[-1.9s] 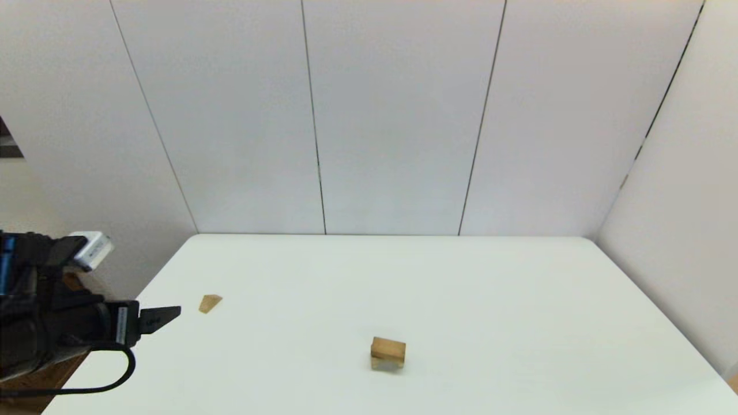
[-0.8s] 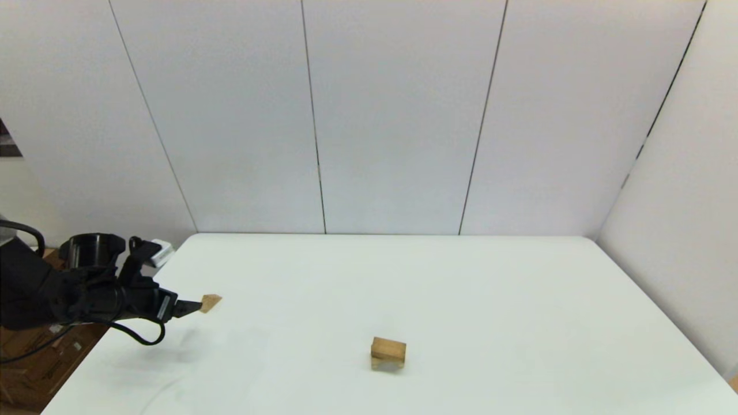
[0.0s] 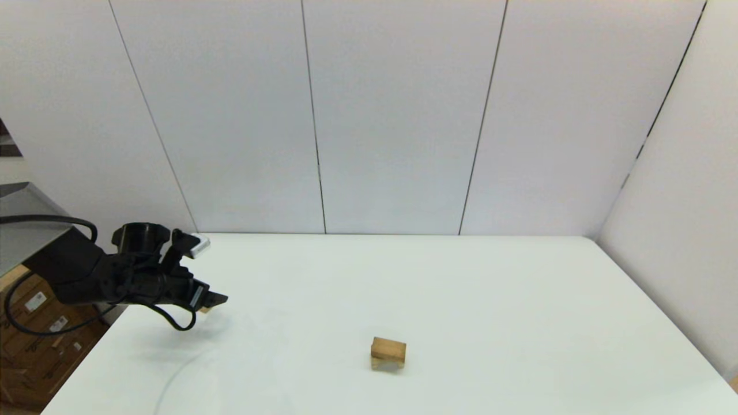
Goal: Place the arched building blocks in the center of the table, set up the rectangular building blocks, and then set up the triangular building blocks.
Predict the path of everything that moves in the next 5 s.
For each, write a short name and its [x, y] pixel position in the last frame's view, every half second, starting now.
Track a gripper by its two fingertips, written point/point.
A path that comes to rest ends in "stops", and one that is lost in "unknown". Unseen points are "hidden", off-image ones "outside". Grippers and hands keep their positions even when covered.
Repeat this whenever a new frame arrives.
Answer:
triangular wooden block: [210, 303] [210, 303] [210, 303] [210, 303] [210, 303] [243, 284] [288, 258] [334, 284] [372, 311] [384, 323] [386, 332]
robot's left gripper: [192, 283]/[226, 298] [196, 294]/[229, 308] [193, 296]/[226, 309] [194, 295]/[224, 307] [205, 300]/[214, 303] [211, 290]/[217, 292] [282, 255]/[287, 259] [348, 266]/[353, 275] [371, 309]/[374, 319] [385, 316]/[388, 326] [386, 328]/[389, 338]

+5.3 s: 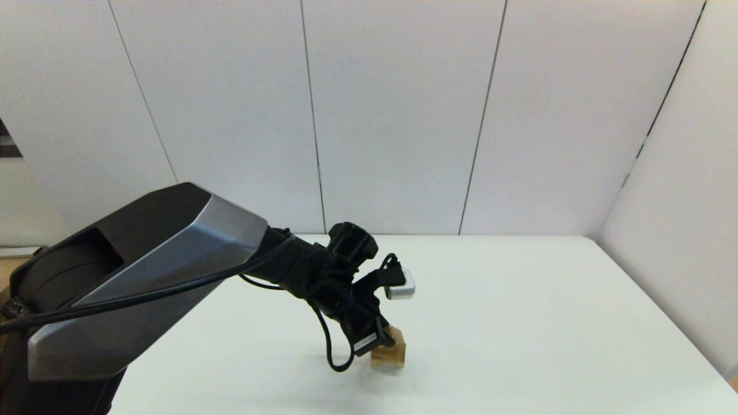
robot's left gripper: [388, 330]/[391, 340] [389, 335]/[392, 344] [387, 338]/[390, 348] [387, 334]/[390, 343] [386, 336]/[389, 345] [388, 336]/[391, 346] [387, 340]/[389, 349] [387, 337]/[390, 347] [387, 335]/[391, 349] [381, 303]/[393, 335] [333, 216]/[352, 256]

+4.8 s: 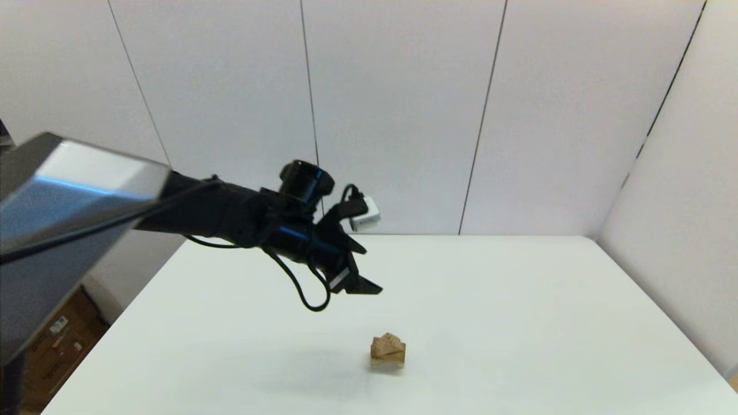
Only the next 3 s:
robot's left gripper: [363, 252]/[379, 287] [243, 175]/[270, 231] outside outside outside outside outside

